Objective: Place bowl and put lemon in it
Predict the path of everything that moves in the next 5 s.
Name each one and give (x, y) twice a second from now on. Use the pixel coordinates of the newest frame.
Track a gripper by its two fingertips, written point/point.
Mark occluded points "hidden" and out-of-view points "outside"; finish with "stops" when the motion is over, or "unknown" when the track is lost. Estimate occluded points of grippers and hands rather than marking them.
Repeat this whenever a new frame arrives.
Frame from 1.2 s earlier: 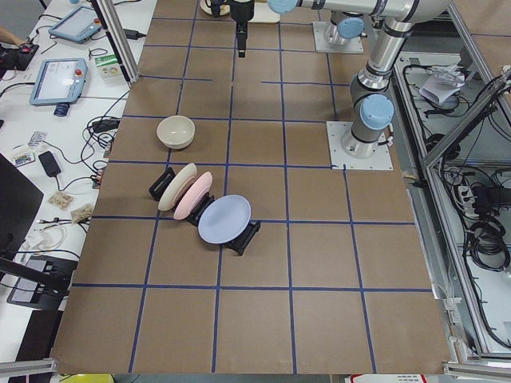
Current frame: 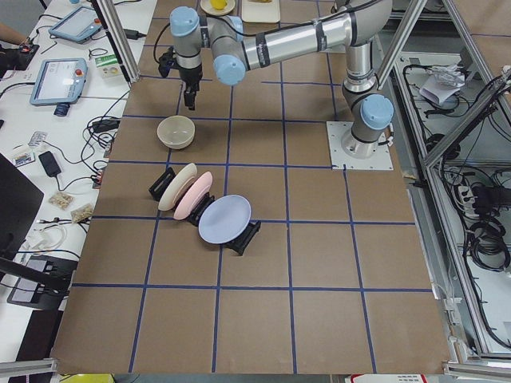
cream bowl: (176, 132) (176, 132) (176, 132) (176, 131) (179, 121) (189, 100) (207, 88) (225, 76) (232, 71) stops
left gripper: (192, 110)/(190, 105) (185, 129)/(184, 121) (179, 147)/(178, 137) (176, 153)/(175, 145) (178, 140)/(178, 136) (188, 118)/(188, 114) (207, 104)/(207, 101) (225, 90)/(225, 87) (232, 85)/(232, 81) (229, 88)/(229, 81) (224, 76)/(224, 69)

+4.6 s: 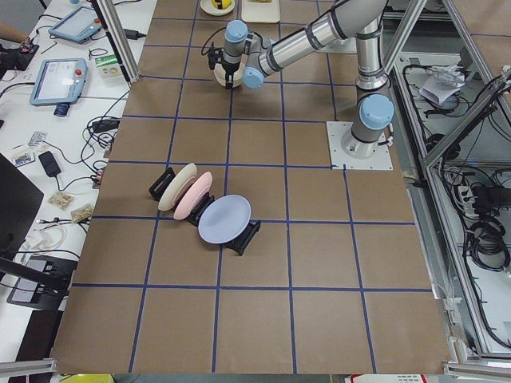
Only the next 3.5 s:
yellow lemon: (220, 2) hidden hidden hidden (228, 68) (229, 71) stops
left gripper: (228, 89)/(228, 81) (223, 73)/(223, 67) outside outside outside outside outside outside
right gripper: (220, 8)/(220, 2) outside outside outside (230, 73)/(230, 65) stops

